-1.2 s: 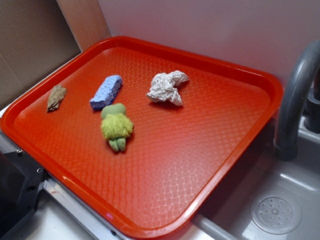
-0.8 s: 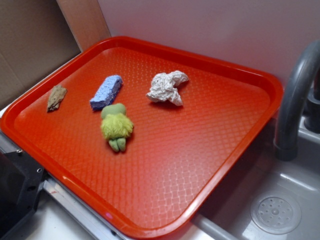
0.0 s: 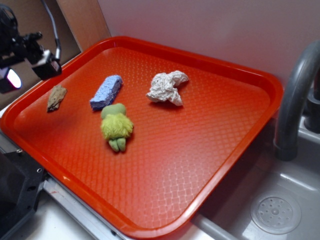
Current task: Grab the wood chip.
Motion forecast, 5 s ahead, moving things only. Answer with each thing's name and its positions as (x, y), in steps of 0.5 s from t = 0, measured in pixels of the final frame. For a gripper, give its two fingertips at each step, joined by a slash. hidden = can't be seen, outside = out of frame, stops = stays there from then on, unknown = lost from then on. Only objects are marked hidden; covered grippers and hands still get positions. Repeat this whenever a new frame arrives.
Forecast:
brown wood chip: (57, 98) (57, 98) (57, 98) (58, 97) (61, 94) (61, 94) (62, 93) (63, 92) (67, 89) (73, 86) (73, 86)
robot's right gripper: (21, 80)/(54, 69) (29, 94)/(62, 87) (48, 93)/(80, 91) (50, 94)/(81, 94) (45, 97)/(75, 94) (42, 96)/(71, 94) (45, 96)/(75, 95) (55, 91)/(84, 90) (56, 91)/(85, 90) (66, 90)/(83, 90) (66, 91)/(82, 91)

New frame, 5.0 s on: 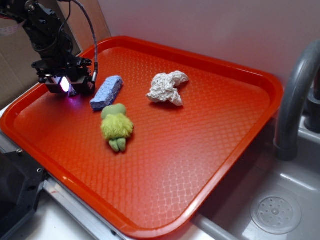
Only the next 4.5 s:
brown wood chip: (73, 86) (62, 84) (66, 97) (89, 127) (89, 127) (89, 126) (90, 125) (85, 121) (58, 82) (32, 15)
robot's right gripper: (66, 91)/(82, 91) (57, 97)/(71, 99) (46, 65)/(56, 67) (46, 40)/(53, 42) (45, 69)/(48, 87) (76, 94)/(73, 121) (92, 113)/(100, 135) (105, 117)/(110, 132) (64, 75)/(72, 86) outside

